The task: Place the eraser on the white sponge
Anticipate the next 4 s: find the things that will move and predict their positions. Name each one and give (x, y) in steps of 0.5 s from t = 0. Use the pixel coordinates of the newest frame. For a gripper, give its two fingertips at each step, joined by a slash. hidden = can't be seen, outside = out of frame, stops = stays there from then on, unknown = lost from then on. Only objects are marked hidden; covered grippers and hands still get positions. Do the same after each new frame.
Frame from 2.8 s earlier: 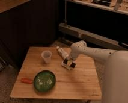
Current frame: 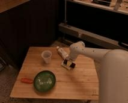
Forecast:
robot's right gripper: (67, 64)/(68, 61) (66, 66)/(69, 59) (67, 63)/(68, 61) (68, 63)/(68, 62) (68, 64)/(69, 62) (68, 64)/(69, 61) (66, 66)/(70, 57) (65, 66)/(69, 57) (64, 66)/(68, 57)

